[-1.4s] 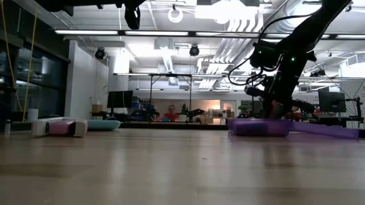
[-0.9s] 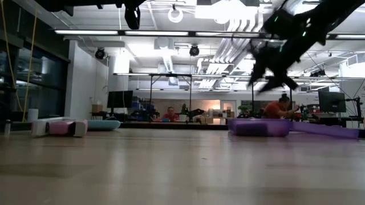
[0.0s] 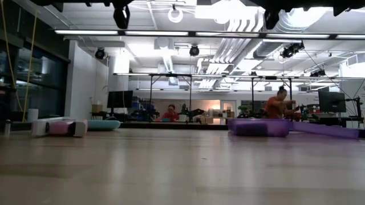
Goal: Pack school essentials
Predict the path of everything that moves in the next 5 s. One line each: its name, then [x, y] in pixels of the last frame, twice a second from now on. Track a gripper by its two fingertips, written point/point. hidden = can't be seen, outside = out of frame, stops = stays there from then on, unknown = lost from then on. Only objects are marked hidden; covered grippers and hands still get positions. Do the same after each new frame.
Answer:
robot's left gripper: outside outside [114, 3]/[114, 3] [90, 9]/[90, 9] [86, 38]/[86, 38] [87, 42]/[87, 42] [87, 42]/[87, 42] [87, 42]/[87, 42] [87, 42]/[87, 42] [87, 42]/[87, 42] [86, 38]/[86, 38]
robot's right gripper: outside outside outside outside [247, 3]/[247, 3] [248, 4]/[248, 4] [273, 19]/[273, 19] [292, 32]/[292, 32] [292, 53]/[292, 53] stops

